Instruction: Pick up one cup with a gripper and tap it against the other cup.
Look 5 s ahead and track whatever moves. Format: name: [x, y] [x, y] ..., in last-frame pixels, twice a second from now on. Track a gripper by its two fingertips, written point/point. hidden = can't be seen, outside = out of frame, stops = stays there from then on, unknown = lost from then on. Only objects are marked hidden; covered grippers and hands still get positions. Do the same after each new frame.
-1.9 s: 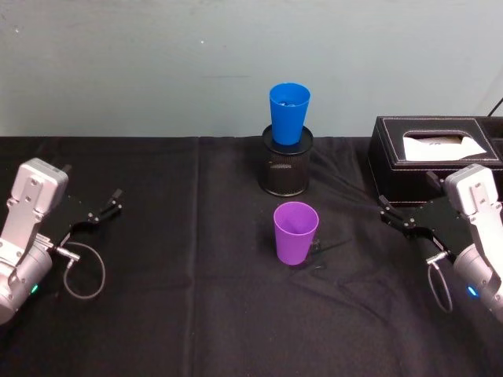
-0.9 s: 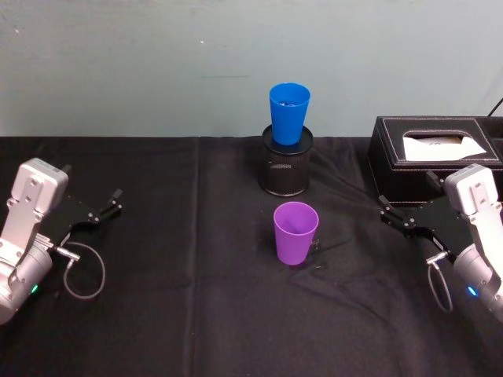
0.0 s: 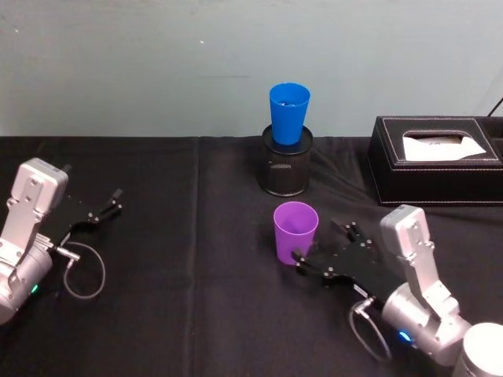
purple plastic cup: [296, 232] [296, 232] [295, 231] [296, 223] [308, 188] [312, 181] stops
robot's right gripper: [292, 251]/[331, 222] [276, 236]/[315, 211] [273, 230]/[307, 209] [276, 221]/[305, 204] [288, 184]/[318, 166] [291, 176]/[322, 158] stops

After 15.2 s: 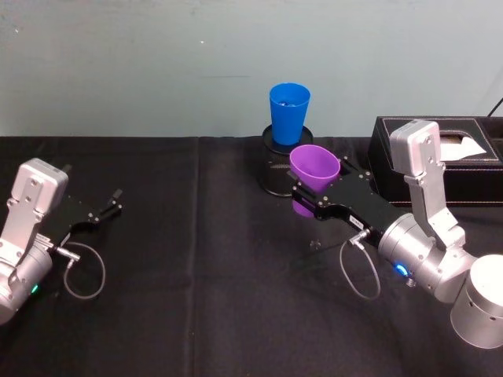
purple plastic cup: [313, 179] [313, 179] [313, 179] [313, 179] [313, 179] [301, 166] [299, 151] [298, 138] [301, 135] stops
robot's right gripper: [291, 176]/[322, 157] [291, 176]/[322, 157] [291, 176]/[322, 157] [291, 176]/[322, 157] [291, 175]/[321, 157] [280, 163]/[309, 145] [278, 146]/[307, 130] [279, 132]/[307, 119] [281, 128]/[310, 115] stops

